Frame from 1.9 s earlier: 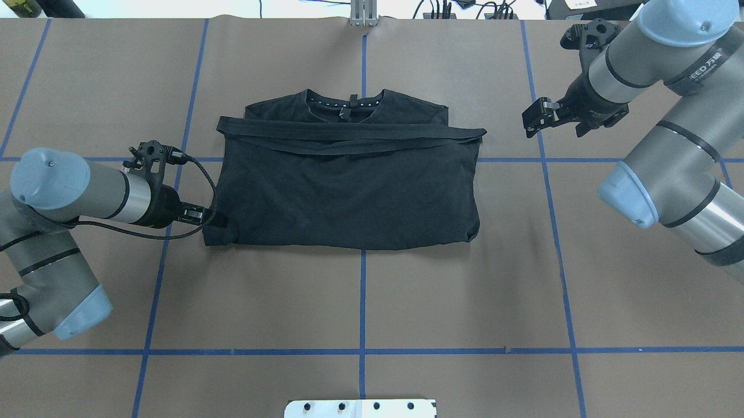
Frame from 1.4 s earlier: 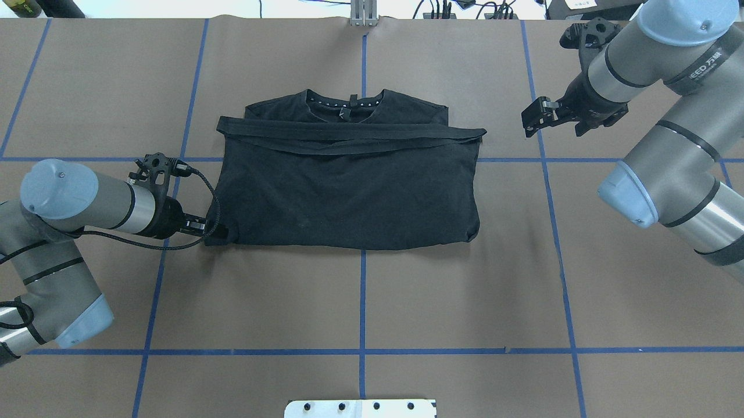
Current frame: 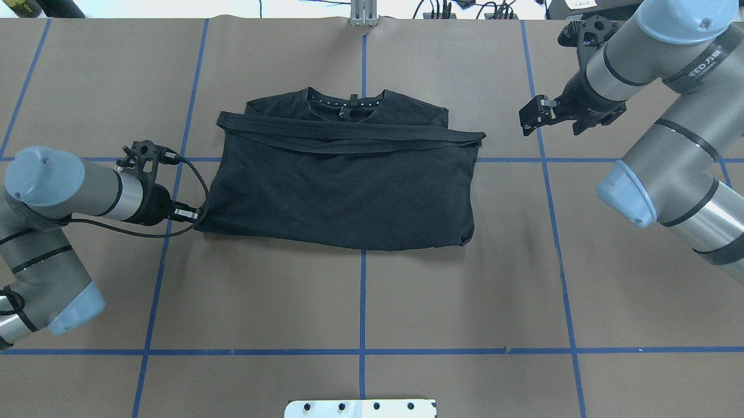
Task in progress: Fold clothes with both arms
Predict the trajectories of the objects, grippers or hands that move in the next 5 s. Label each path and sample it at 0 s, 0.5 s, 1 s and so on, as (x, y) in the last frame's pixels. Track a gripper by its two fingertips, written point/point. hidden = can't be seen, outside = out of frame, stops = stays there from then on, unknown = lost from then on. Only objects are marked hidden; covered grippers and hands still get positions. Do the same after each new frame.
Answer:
black t-shirt: (345, 173) (328, 159) (311, 146) (305, 142) (305, 142) (305, 142) (305, 142) (305, 142) (305, 142) (311, 145) (328, 166)
robot's left gripper: (204, 218)/(205, 218) (176, 148)/(176, 148) (182, 90)/(183, 90) (163, 65)/(178, 71) (99, 49)/(133, 67) (96, 54)/(129, 70) stops
robot's right gripper: (526, 132)/(572, 131) (524, 132)/(570, 131) (523, 131)/(569, 130) (513, 134)/(558, 133) (445, 125)/(487, 128) (408, 134)/(445, 146) (396, 147)/(426, 162) (398, 154)/(423, 167) (406, 159)/(412, 163) (413, 161)/(414, 162) (434, 196)/(435, 196)

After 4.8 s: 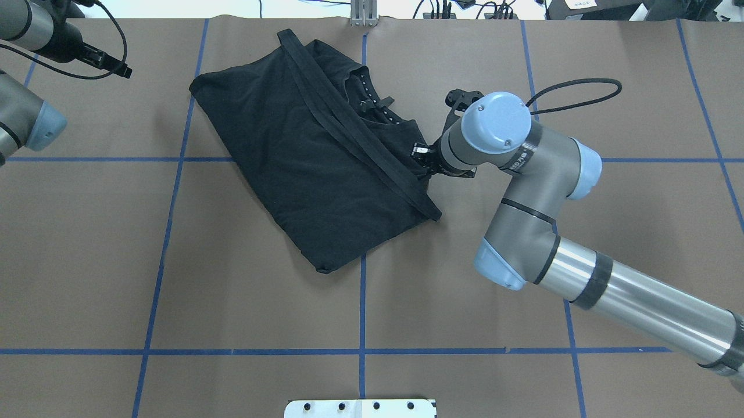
black t-shirt: (321, 151) (334, 183) (338, 203) stops
robot's right gripper: (430, 172)/(431, 172) (425, 238)/(426, 238) (410, 280)/(411, 280) (414, 283)/(416, 283) (404, 243)/(434, 247) (360, 215)/(405, 217) (335, 187)/(377, 183) (353, 186)/(391, 175) (355, 188)/(393, 176) (355, 193)/(392, 181) (360, 196)/(396, 183)

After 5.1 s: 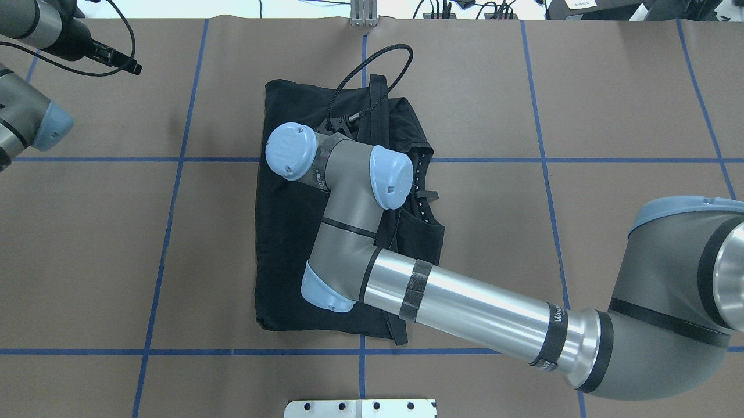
robot's left gripper: (106, 56)/(140, 71) (108, 59)/(142, 74) (109, 61)/(143, 75) (110, 62)/(144, 76) (110, 65)/(143, 80) (108, 71)/(141, 86) stops
robot's right gripper: (361, 196)/(397, 183) (383, 191)/(418, 173) (425, 191)/(461, 171) (424, 186)/(462, 166) (380, 204)/(422, 192) (370, 247)/(411, 238) (384, 266)/(424, 256) (393, 269)/(432, 257) (435, 274)/(475, 258) (454, 273)/(496, 255) (395, 224)/(437, 210)

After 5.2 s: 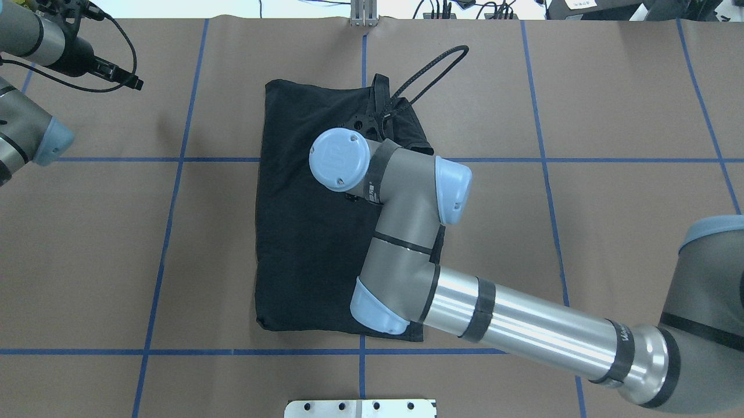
robot's left gripper: (108, 71)/(141, 86) (108, 71)/(141, 86) (108, 71)/(141, 86) (108, 71)/(141, 86) (109, 70)/(142, 85) (114, 75)/(149, 85) (155, 147)/(189, 149) (196, 241)/(231, 236) (233, 307)/(267, 293) (254, 322)/(280, 311) (259, 323)/(279, 314)
robot's right gripper: (375, 195)/(416, 183) (362, 161)/(401, 151) (370, 157)/(407, 145) (398, 144)/(435, 129) (435, 138)/(473, 121) (428, 144)/(469, 132) (433, 204)/(479, 201) (442, 255)/(487, 257) (449, 261)/(492, 264) stops

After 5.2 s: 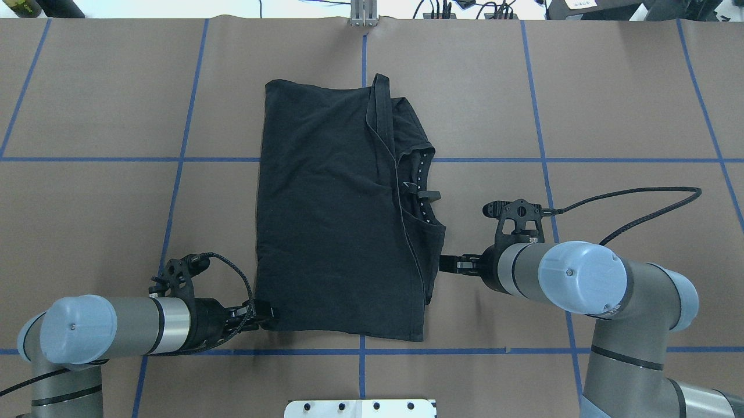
black t-shirt: (343, 209) (343, 209) (343, 209) (343, 209) (343, 209) (343, 209) (343, 209) (343, 209) (343, 209) (343, 210) (346, 243)
robot's left gripper: (260, 323)/(280, 314) (267, 321)/(280, 315) (272, 318)/(273, 318) (272, 318)/(273, 317) (273, 318)/(274, 317) (273, 318)/(274, 317) (273, 318)/(274, 317) (273, 318)/(274, 317) (272, 318)/(273, 317) (276, 319)/(277, 319) (270, 331)/(271, 331)
robot's right gripper: (447, 262)/(490, 264) (448, 263)/(491, 265) (441, 264)/(484, 267) (407, 260)/(447, 274) (396, 275)/(436, 291) (400, 283)/(437, 297) (406, 284)/(437, 295) (407, 285)/(432, 294) (417, 288)/(419, 289) (413, 287)/(415, 288) (419, 304)/(421, 305)

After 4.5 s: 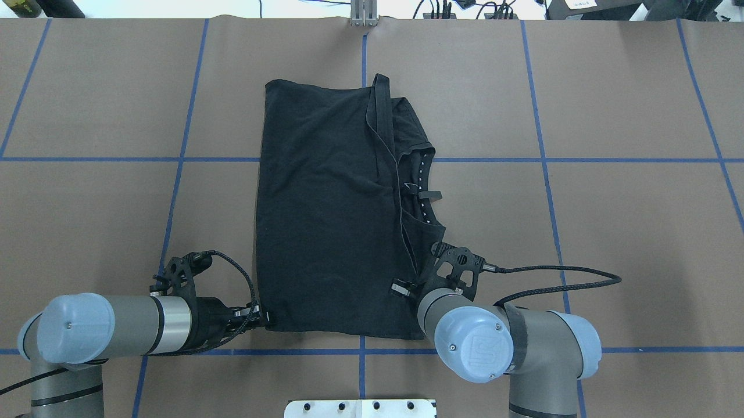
black t-shirt: (343, 209) (346, 242) (347, 261) (347, 238) (348, 212) (350, 201) (351, 195) (352, 190) (352, 179) (352, 173) (354, 173)
robot's left gripper: (275, 319)/(276, 319) (271, 330)/(272, 330) (257, 341)/(259, 340) (261, 293)/(262, 293) (281, 224)/(282, 224) (286, 184)/(287, 184) (284, 164)/(285, 164) (286, 151)/(287, 151) (281, 133)/(282, 133) (278, 125)/(279, 125) (278, 121)/(282, 120)
robot's right gripper: (413, 287)/(415, 288) (418, 302)/(421, 303) (421, 337)/(424, 338) (406, 278)/(409, 279) (406, 215)/(409, 216) (406, 176)/(409, 177) (402, 154)/(404, 155) (401, 147)/(404, 148) (408, 137)/(411, 138) (411, 133)/(413, 134) (414, 133)/(418, 134)

